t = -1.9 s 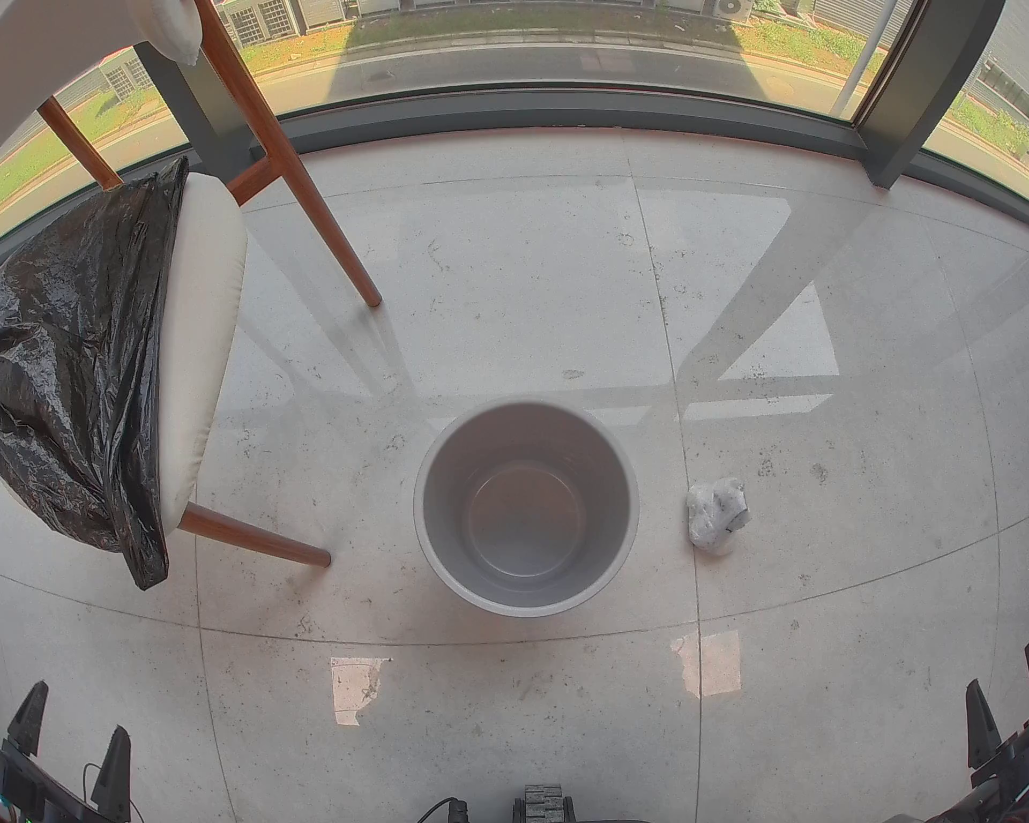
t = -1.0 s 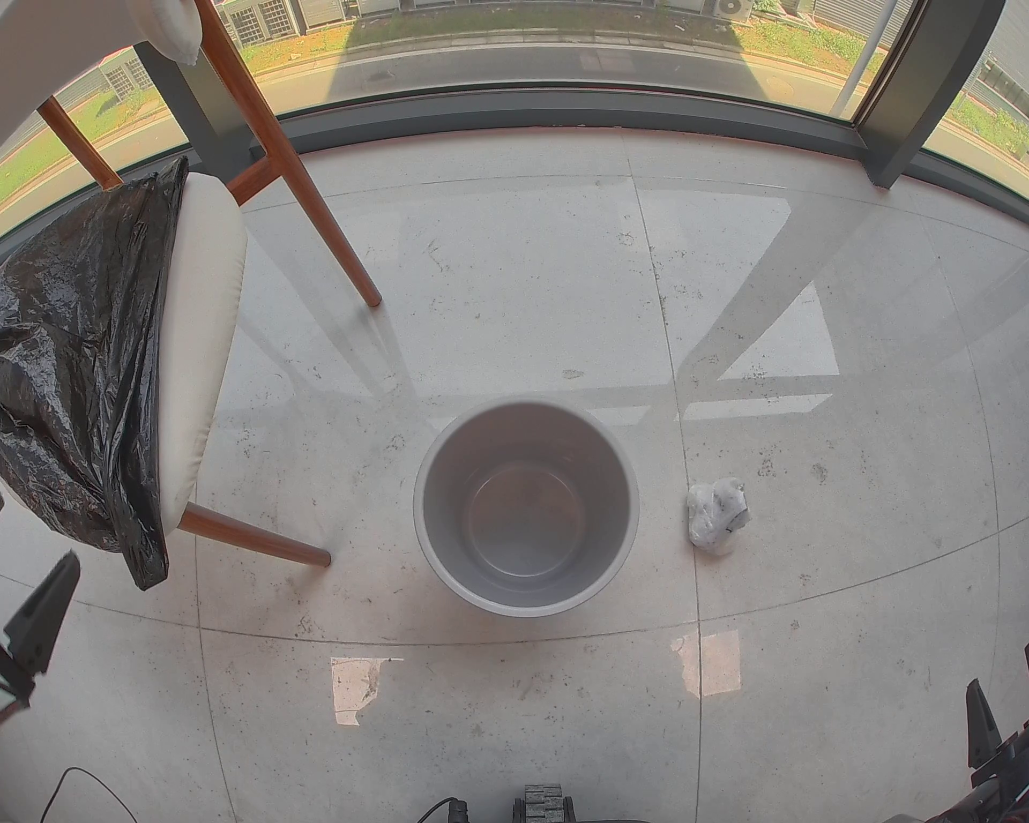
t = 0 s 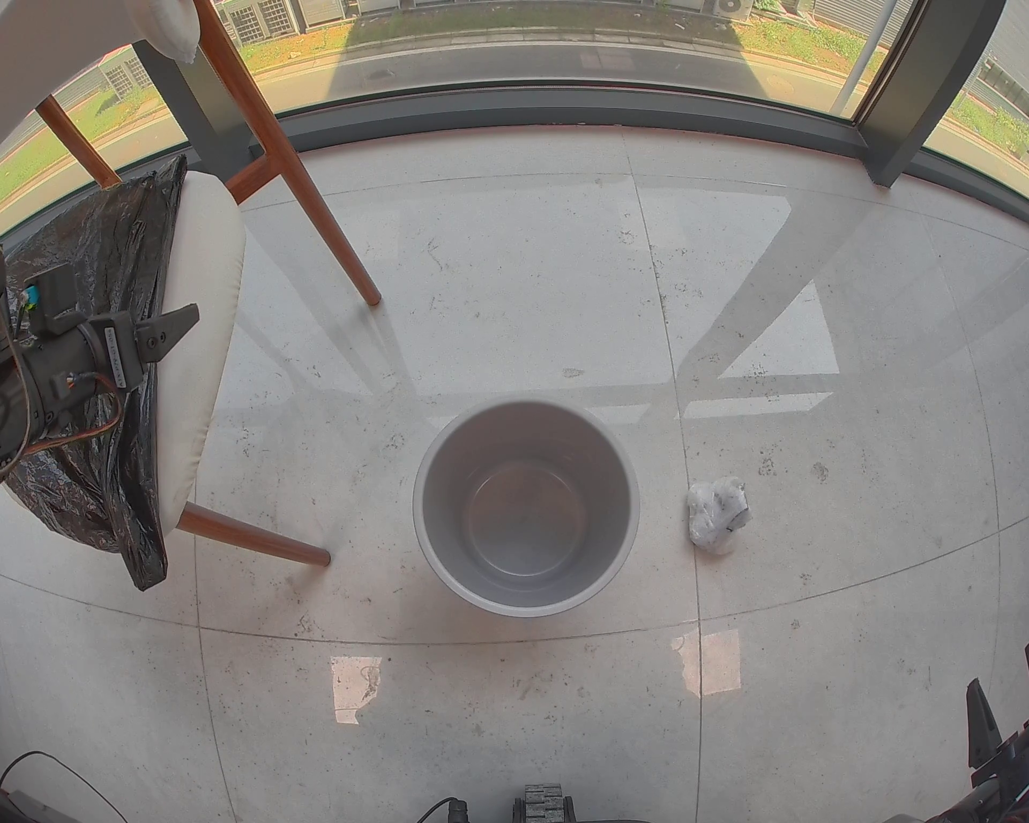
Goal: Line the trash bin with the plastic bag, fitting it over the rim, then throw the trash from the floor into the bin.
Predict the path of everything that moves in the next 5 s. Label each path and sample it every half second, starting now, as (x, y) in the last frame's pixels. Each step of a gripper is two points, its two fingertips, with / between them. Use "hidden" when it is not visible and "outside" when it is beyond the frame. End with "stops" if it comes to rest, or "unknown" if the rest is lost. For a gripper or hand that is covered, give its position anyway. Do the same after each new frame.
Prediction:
black plastic bag: (84, 366) (79, 360) (82, 360) (89, 371) (113, 391) (110, 396) (99, 407) (88, 418) (180, 464) (299, 502) (432, 527)
robot's left gripper: (116, 323)/(191, 312) (133, 300)/(206, 286) (145, 298)/(189, 290) (166, 328)/(173, 327) (189, 329)/(192, 327) (191, 293)/(193, 289) (187, 233)/(186, 225) (144, 217)/(141, 205) (214, 222)/(210, 209) (453, 241)/(452, 228) (634, 329)/(637, 317)

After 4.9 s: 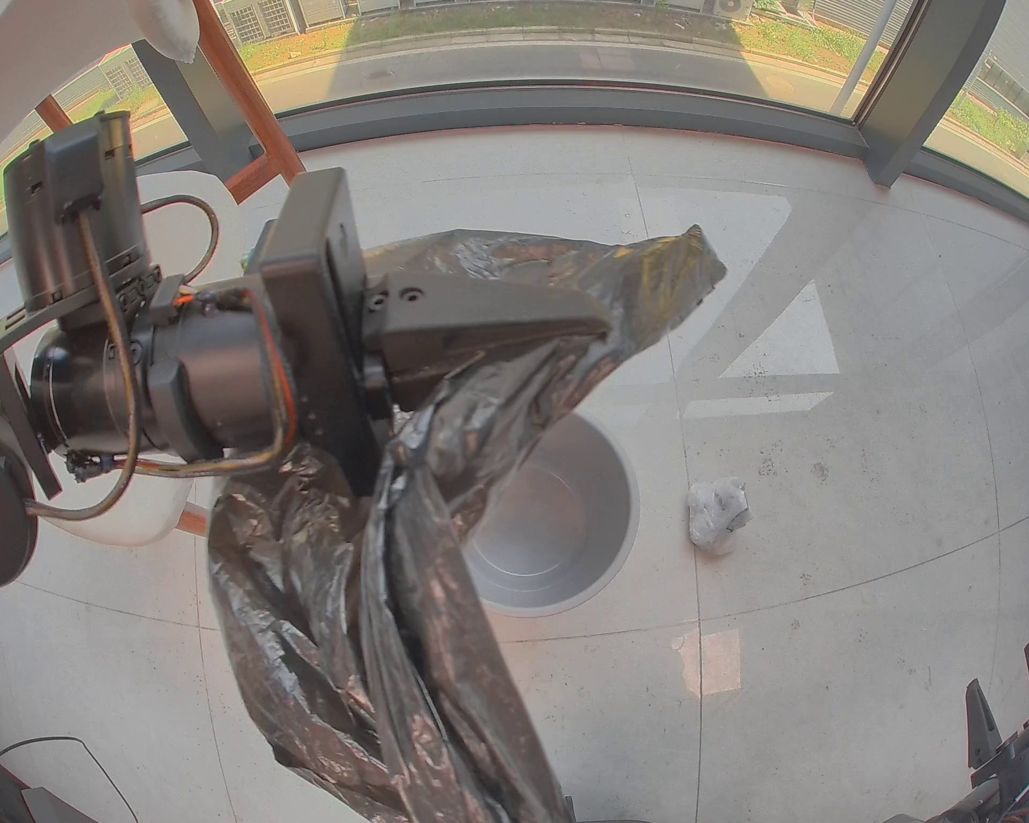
black plastic bag: (418, 522) (490, 547) (466, 522) (476, 522) (485, 522) (501, 514) (511, 508) (506, 507) (515, 487) stops
robot's left gripper: (603, 320)/(605, 308) (686, 353)/(689, 343) (622, 311)/(623, 302) (589, 309)/(591, 301) (586, 389)/(589, 384) (583, 434)/(586, 433) (572, 446)/(576, 447) (536, 480)/(541, 484) (553, 467)/(557, 472) (549, 465)/(554, 470) (555, 459)/(560, 464)
robot's right gripper: (973, 685)/(1026, 651) (973, 684)/(1026, 651) (974, 684)/(1027, 651) (974, 684)/(1027, 651) (974, 684)/(1027, 651) (973, 684)/(1026, 651) (973, 685)/(1026, 651) (973, 685)/(1026, 651) (1015, 624)/outside (951, 416)/(966, 460) (739, 349)/(787, 420)

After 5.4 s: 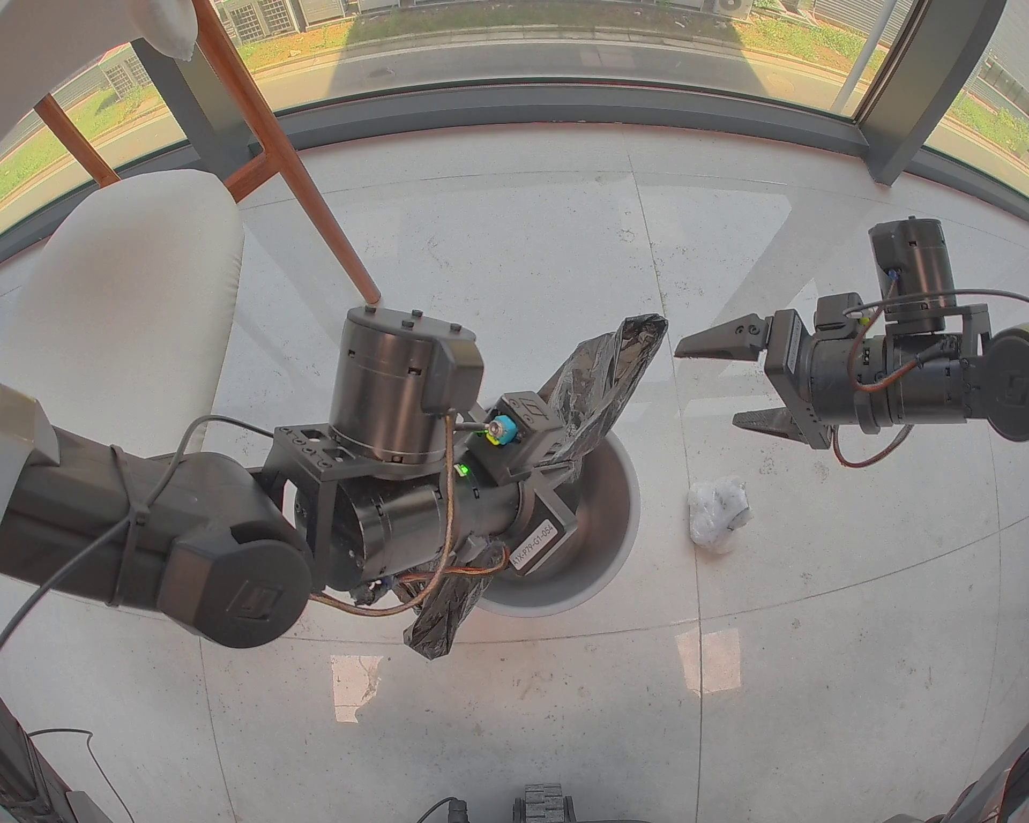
robot's left gripper: (556, 461)/(561, 466) (557, 465)/(561, 470) (552, 475)/(556, 480) (550, 476)/(554, 481) (548, 467)/(553, 472) (548, 465)/(553, 470) (544, 462)/(549, 467) (543, 459)/(548, 464) (540, 458)/(545, 464) (534, 473)/(539, 478) (528, 482)/(533, 488)
robot's right gripper: (680, 354)/(735, 420) (642, 327)/(699, 390) (633, 342)/(690, 400) (638, 345)/(696, 402) (650, 328)/(706, 389) (645, 336)/(701, 395) (628, 361)/(686, 417) (599, 398)/(662, 450) (588, 404)/(653, 454) (594, 451)/(597, 453) (589, 450)/(593, 452)

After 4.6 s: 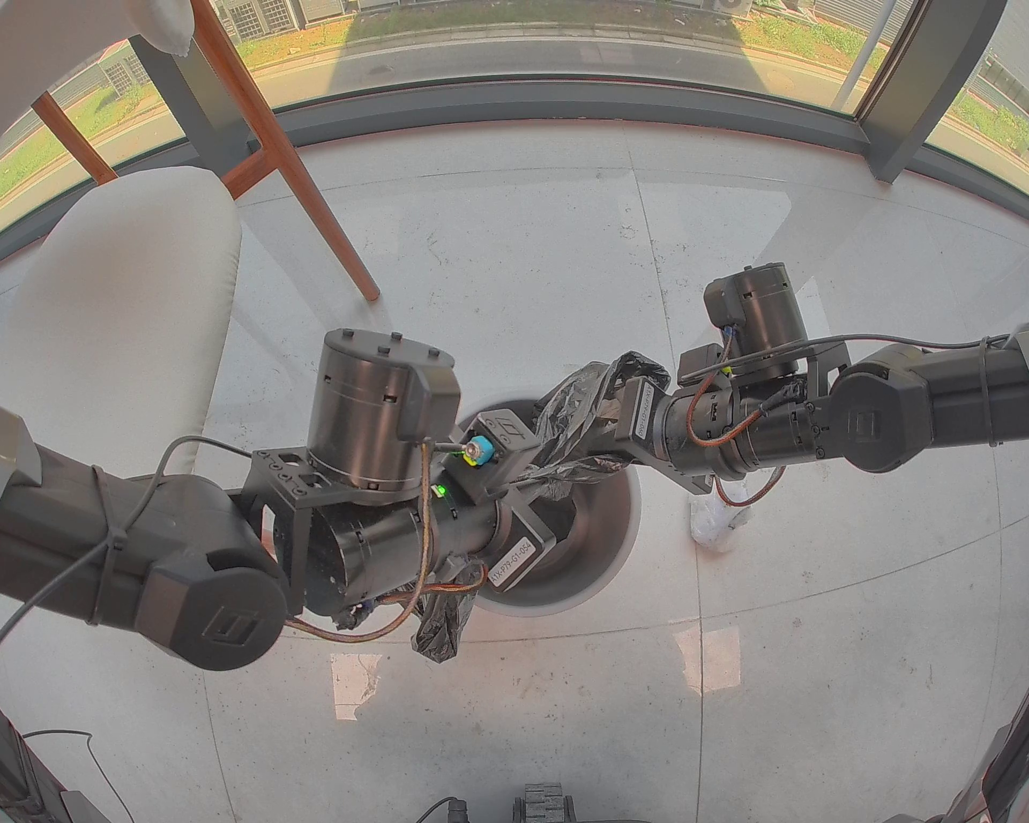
black plastic bag: (527, 492) (536, 496) (545, 501) (515, 490) (487, 481) (476, 478) (474, 477) (490, 469) (495, 469) (499, 468) (504, 467)
robot's left gripper: (532, 475)/(537, 481) (528, 485)/(533, 490) (561, 505)/(566, 510) (517, 468)/(522, 473) (450, 425)/(455, 429) (390, 388)/(476, 448) (373, 376)/(464, 423) (408, 437)/(507, 489) (392, 475)/(456, 558) (416, 459)/(467, 545) (435, 478)/(479, 553)
robot's right gripper: (592, 452)/(595, 454) (590, 452)/(593, 454) (623, 476)/(626, 478) (563, 401)/(566, 403) (508, 373)/(511, 375) (503, 384)/(507, 385) (532, 437)/(536, 438) (575, 425)/(578, 426) (579, 419)/(582, 421) (581, 414)/(585, 415) (585, 407)/(588, 408)

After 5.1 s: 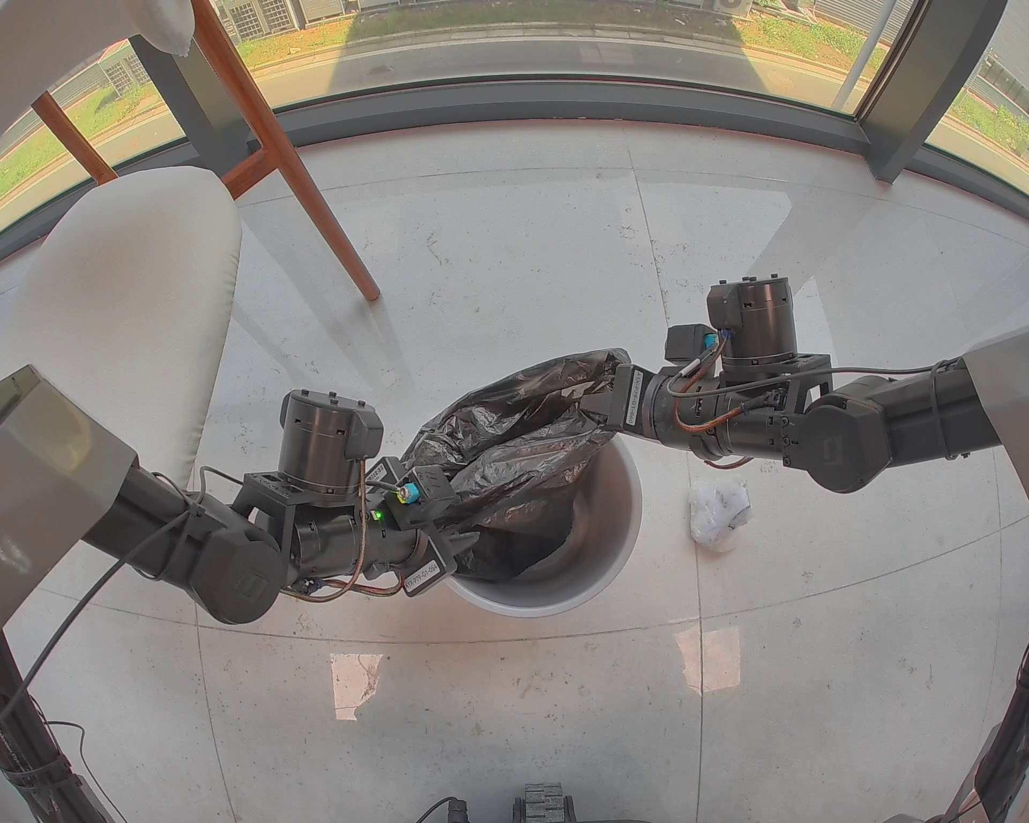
black plastic bag: (505, 466) (520, 479) (529, 493) (531, 501) (533, 499) (530, 498) (527, 500) (530, 507) stops
robot's left gripper: (447, 496)/(469, 534) (499, 546)/(501, 550) (553, 604)/(556, 608) (559, 640)/(561, 644) (556, 608)/(559, 613) (530, 552)/(584, 641) (552, 579)/(575, 616) (563, 620)/(565, 624) (571, 637)/(574, 641) (577, 651)/(580, 655) (571, 607)/(628, 683)
robot's right gripper: (585, 406)/(588, 408) (616, 401)/(619, 403) (645, 435)/(648, 436) (657, 456)/(660, 457) (659, 466)/(661, 466) (655, 466)/(658, 467) (653, 462)/(656, 463) (659, 466)/(662, 466) (659, 474)/(670, 476) (671, 460)/(732, 476) (657, 437)/(719, 452)

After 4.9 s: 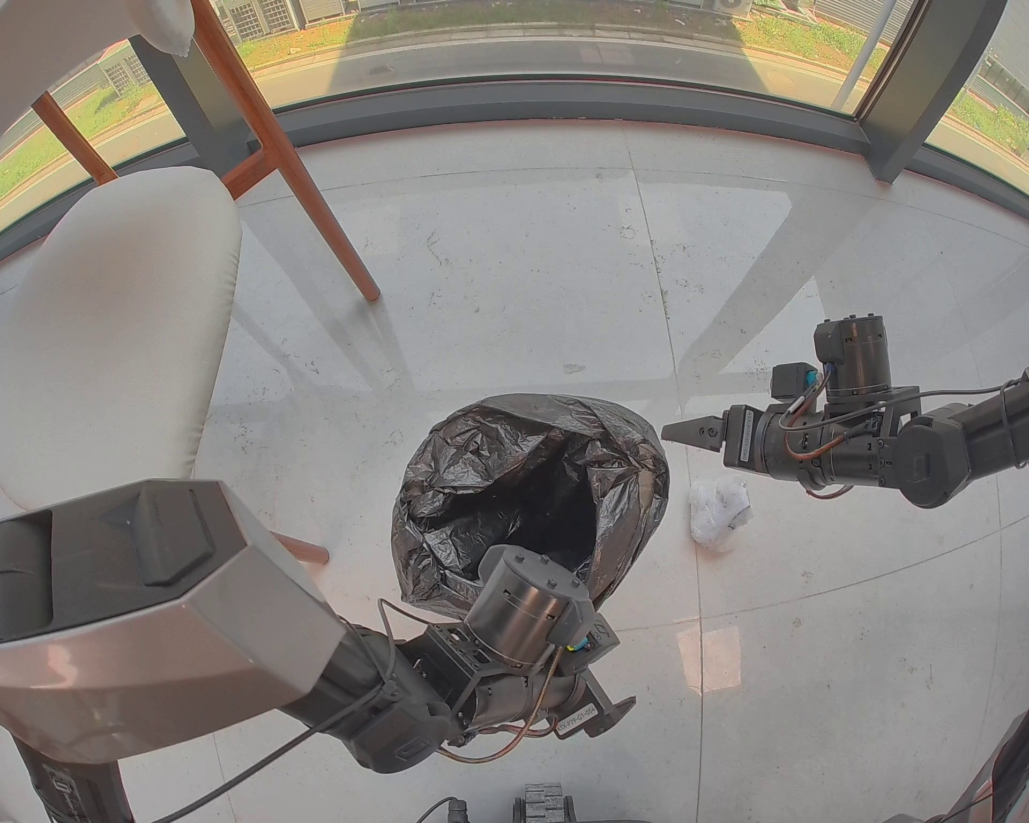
black plastic bag: (526, 510) (526, 511) (526, 513) (551, 487) (533, 500) (523, 510) stops
gray round trash bin: (526, 508) (526, 508) (526, 508) (551, 487) (535, 499) (527, 508) stops
robot's left gripper: (573, 621)/(624, 696) (539, 545)/(616, 612) (405, 440)/(492, 482) (373, 420)/(461, 455) (369, 421)/(458, 456) (367, 435)/(455, 471) (368, 434)/(456, 470) (364, 437)/(452, 474) (355, 438)/(444, 476) (356, 431)/(446, 470) (354, 428)/(444, 467)
robot's right gripper: (666, 436)/(727, 453) (624, 402)/(686, 416) (592, 427)/(655, 430) (617, 416)/(676, 423) (604, 408)/(663, 415) (597, 409)/(657, 421) (621, 427)/(679, 440) (618, 417)/(674, 428) (734, 384)/(785, 405) (760, 461)/(809, 469) (736, 484)/(786, 488)

